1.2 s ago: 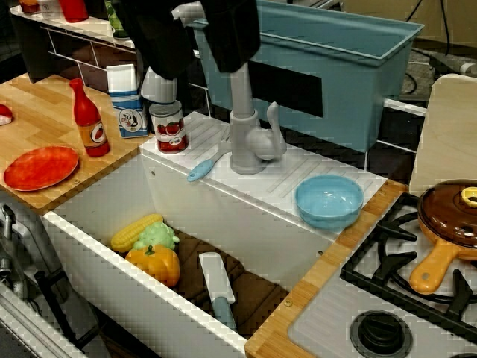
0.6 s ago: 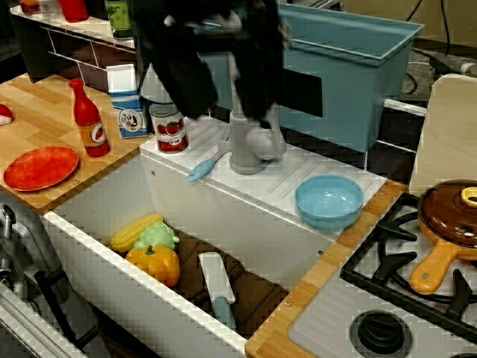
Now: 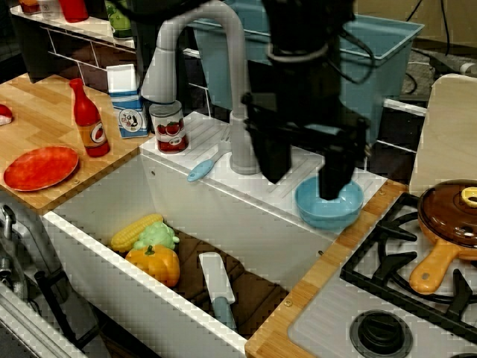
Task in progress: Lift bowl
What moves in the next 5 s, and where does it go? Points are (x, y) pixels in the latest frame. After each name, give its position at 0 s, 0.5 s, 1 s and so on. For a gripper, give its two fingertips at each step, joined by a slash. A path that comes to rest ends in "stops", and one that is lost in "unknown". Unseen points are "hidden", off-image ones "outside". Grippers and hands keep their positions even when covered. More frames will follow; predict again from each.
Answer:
light blue bowl: (329, 202) (329, 202) (329, 202) (329, 202) (329, 202) (329, 202) (329, 202) (318, 207) (307, 212) (297, 217) (291, 225)
black robot gripper: (275, 181)/(329, 198) (305, 173)/(355, 189) (310, 177)/(358, 192) (314, 181)/(362, 195) (318, 185)/(365, 198) (320, 187)/(367, 200) (323, 190)/(369, 203) (316, 200)/(361, 212) (309, 211)/(354, 220) (302, 221)/(347, 229) (305, 227)/(336, 232)

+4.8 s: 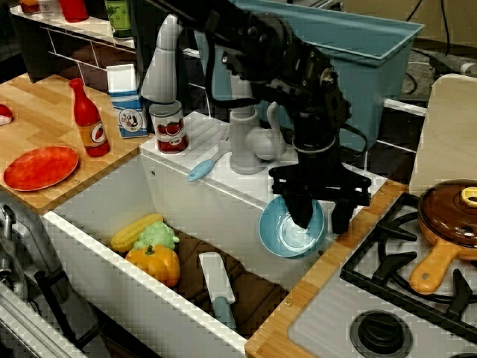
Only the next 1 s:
black robot gripper: (303, 227)/(340, 233) (307, 227)/(331, 230) (306, 222)/(320, 224)

